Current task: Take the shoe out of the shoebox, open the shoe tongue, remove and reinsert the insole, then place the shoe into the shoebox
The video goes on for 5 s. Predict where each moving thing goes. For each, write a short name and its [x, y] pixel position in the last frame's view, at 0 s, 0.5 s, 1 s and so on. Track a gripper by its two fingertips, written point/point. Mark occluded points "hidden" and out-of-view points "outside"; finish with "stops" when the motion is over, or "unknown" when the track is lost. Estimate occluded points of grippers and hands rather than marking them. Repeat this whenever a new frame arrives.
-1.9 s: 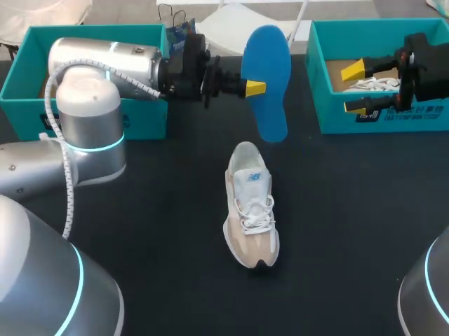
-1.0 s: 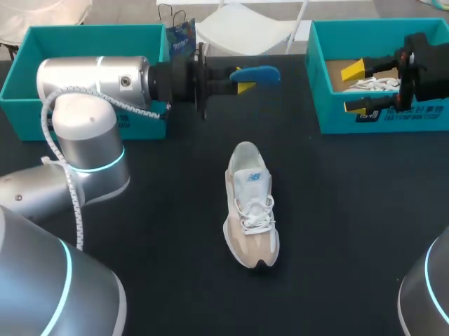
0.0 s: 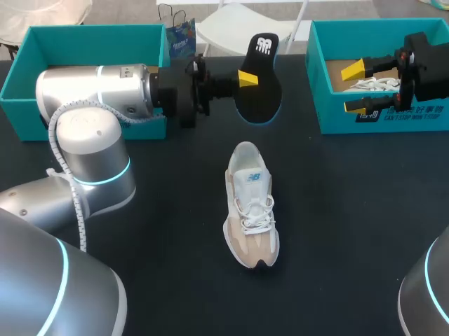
black and blue insole: [258, 82] [259, 80] [282, 77] [298, 83] [305, 86] [306, 84] [306, 73] [303, 67] [294, 71] [277, 86] [260, 102]
robot's left gripper: [257, 85]/[257, 87] [258, 85]/[258, 86] [279, 80]/[279, 81] [297, 86]/[297, 88] [303, 90]/[303, 92] [300, 83]/[299, 94] [262, 62]/[263, 101] [235, 65]/[236, 108] [231, 77]/[232, 118] [208, 113]/[204, 149] [206, 129]/[202, 164]
robot's right gripper: [341, 82]/[344, 109] [341, 82]/[343, 109] [315, 91]/[318, 116] [306, 98]/[307, 111] [305, 105]/[305, 106] [309, 104]/[309, 106] [309, 101]/[309, 101] [298, 95]/[298, 94] [295, 98]/[295, 98] [271, 117]/[271, 117] [262, 128]/[262, 128]

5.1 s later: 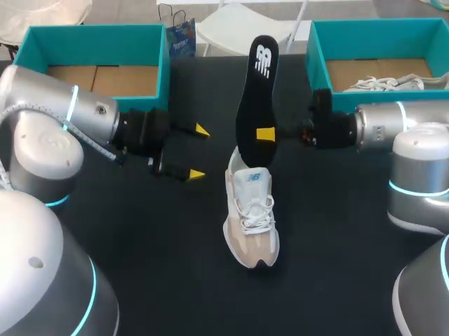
black and blue insole: [257, 105] [256, 104] [255, 103] [251, 108] [250, 109] [249, 114] [248, 120] [248, 120] [248, 124] [250, 139] [251, 136]
robot's left gripper: [206, 141]/[202, 175] [209, 141]/[207, 176] [208, 141]/[206, 176] [214, 152]/[211, 185] [219, 155]/[217, 188] [222, 157]/[221, 189] stops
robot's right gripper: [257, 136]/[257, 136] [253, 136]/[253, 136] [254, 134]/[254, 134] [250, 138]/[250, 137] [248, 139]/[248, 138] [247, 148]/[247, 148] [247, 151]/[247, 150] [247, 151]/[247, 150] [247, 150]/[247, 150] [251, 170]/[251, 170] [250, 171]/[250, 171]

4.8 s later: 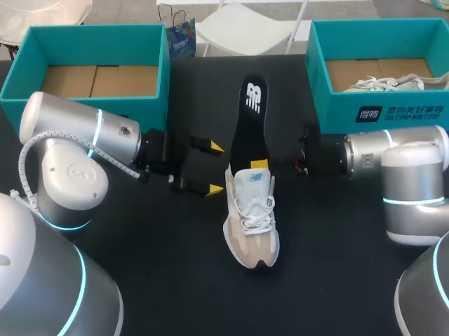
black and blue insole: [250, 139] [252, 132] [249, 136] [249, 136] [249, 137] [250, 142] [250, 158] [245, 155] stops
robot's right gripper: [251, 169]/[251, 169] [253, 163]/[253, 163] [251, 168]/[251, 167] [251, 168]/[251, 167] [251, 168]/[251, 167] [252, 169]/[252, 169] [250, 189]/[250, 188] [247, 186]/[248, 182] [245, 178]/[247, 174] [243, 167]/[244, 162] [244, 164]/[244, 163]

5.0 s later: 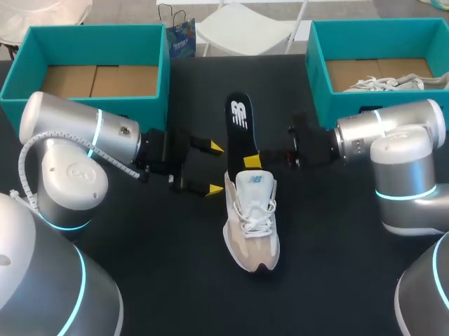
black and blue insole: [244, 155] [248, 169] [248, 170] [248, 175] [249, 180] [249, 186] [249, 192] [250, 198] stops
robot's right gripper: [244, 164]/[244, 163] [248, 184]/[248, 184] [244, 175]/[245, 171] [242, 169]/[242, 169] [242, 184]/[242, 184] [242, 182]/[244, 180] [243, 178]/[243, 178] [244, 192]/[244, 192] [245, 194]/[245, 194] [241, 179]/[243, 178] [240, 179]/[242, 178]

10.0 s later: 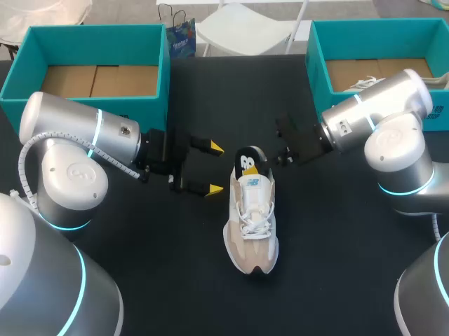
black and blue insole: [251, 200] [251, 200] [251, 202] [252, 206] [253, 206] [260, 203] [260, 203] [260, 203] [260, 204] [255, 195] [251, 199]
white and beige sneaker: [252, 211] [252, 211] [252, 212] [253, 212] [254, 211] [259, 208] [258, 208] [258, 208] [258, 208] [255, 200] [251, 204]
robot's right gripper: [245, 180]/[245, 180] [245, 180]/[245, 180] [244, 182]/[245, 182] [246, 192]/[246, 192] [245, 192]/[246, 192] [243, 193]/[250, 191] [242, 193]/[251, 191] [242, 193]/[251, 191] [244, 194]/[251, 190] [240, 182]/[250, 181] [240, 172]/[255, 170]

